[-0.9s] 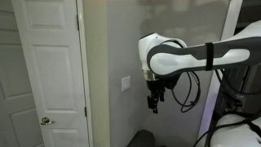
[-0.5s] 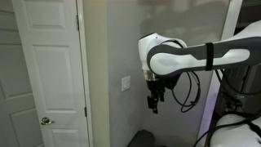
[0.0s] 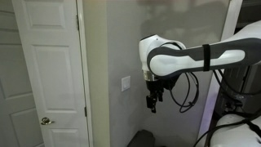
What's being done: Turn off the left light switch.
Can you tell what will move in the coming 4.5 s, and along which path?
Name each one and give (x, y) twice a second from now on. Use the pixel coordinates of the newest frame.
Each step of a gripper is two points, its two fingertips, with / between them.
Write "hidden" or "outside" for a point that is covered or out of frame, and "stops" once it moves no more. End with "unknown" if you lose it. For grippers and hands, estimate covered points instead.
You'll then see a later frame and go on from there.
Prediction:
black robot gripper: (154, 112)/(161, 101) (143, 107)/(151, 98) (136, 100)/(140, 94) (129, 92)/(131, 89) (124, 86)/(126, 85) (122, 85)/(124, 84) (122, 84)/(123, 83) (122, 85)/(123, 85) (124, 88)/(125, 87) (125, 90)/(126, 89)

